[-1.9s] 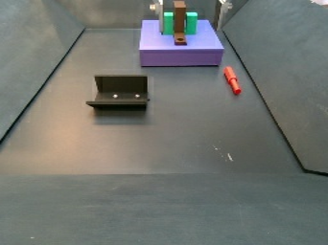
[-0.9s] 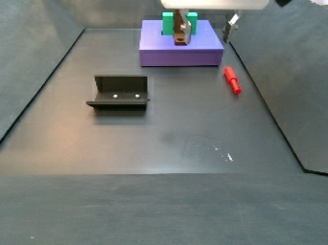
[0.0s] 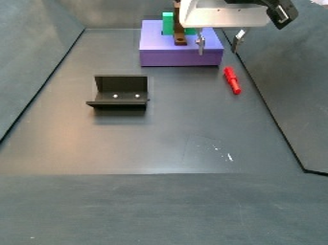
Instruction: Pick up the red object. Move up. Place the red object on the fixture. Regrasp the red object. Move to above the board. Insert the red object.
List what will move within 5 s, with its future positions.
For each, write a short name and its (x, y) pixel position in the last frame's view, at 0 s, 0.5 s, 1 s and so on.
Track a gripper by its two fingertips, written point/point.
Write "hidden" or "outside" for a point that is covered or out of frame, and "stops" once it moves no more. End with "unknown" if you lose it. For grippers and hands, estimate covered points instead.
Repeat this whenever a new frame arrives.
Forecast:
gripper: (199, 52)/(230, 52) (204, 55)/(235, 54) (209, 59)/(240, 57) (210, 61)/(240, 59) (211, 63)/(241, 61) (211, 65)/(242, 63) (211, 67)/(240, 66) (206, 68)/(235, 68) (209, 68)/(238, 69) (210, 69)/(240, 70) (211, 70)/(240, 71)

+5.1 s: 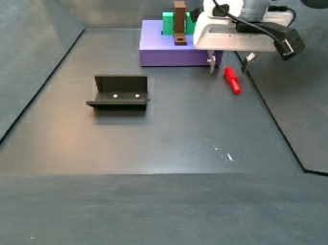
red peg: (232, 80) (232, 80) (232, 80) (232, 80) (232, 80) (229, 81) (229, 83) (231, 84) (233, 79) (235, 63) (219, 58)
gripper: (211, 70)/(240, 72) (211, 71)/(241, 72) (211, 72)/(241, 73) (211, 72)/(241, 73) (208, 72)/(237, 73) (216, 74)/(230, 74) (217, 75)/(230, 75) (219, 75)/(232, 76) (220, 72)/(233, 73) (225, 58)/(239, 59) (209, 52)/(224, 54)

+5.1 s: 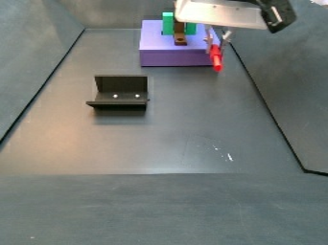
red peg: (216, 57) (194, 51) (175, 43) (159, 37) (149, 40) (140, 50) (130, 61) (118, 73) (116, 78) (118, 79) (119, 79)
gripper: (204, 51)/(219, 52) (185, 43)/(200, 44) (167, 33)/(182, 35) (151, 22)/(167, 23) (140, 26)/(156, 26) (129, 36)/(146, 35) (121, 47)/(137, 46) (108, 60)/(124, 59) (108, 65)/(124, 65) stops

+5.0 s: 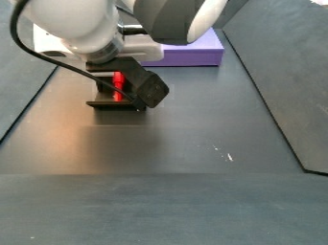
gripper: (110, 65)/(125, 64) (101, 65)/(136, 65) (88, 46)/(127, 45) (82, 29)/(123, 29) (81, 30)/(122, 29) (83, 26)/(125, 28) (78, 22)/(122, 27) (82, 21)/(122, 25) (89, 49)/(127, 51) (96, 66)/(132, 67) (100, 72)/(135, 74)

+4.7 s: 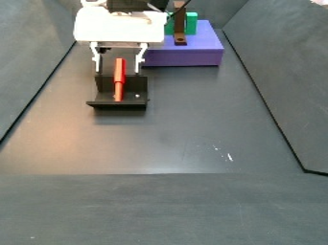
red peg: (119, 79) (118, 79) (117, 78) (115, 78) (109, 63) (106, 54) hidden hidden hidden hidden hidden
gripper: (99, 72)/(135, 73) (106, 73)/(128, 73) (107, 72)/(123, 73) (107, 72)/(123, 73) (105, 71)/(121, 72) (91, 18)/(111, 19) outside outside outside outside outside

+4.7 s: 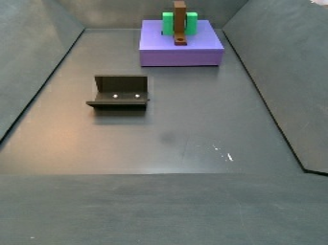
red peg: hidden hidden hidden (178, 5) (178, 13) (179, 17) (181, 18) (184, 20) (182, 21) (180, 24) (180, 27)
gripper: outside outside outside outside (170, 3)/(184, 4) (171, 7)/(185, 8) (173, 9)/(187, 10) (176, 12)/(190, 13) (174, 14)/(188, 15) (172, 17)/(185, 18) (172, 20)/(185, 21)

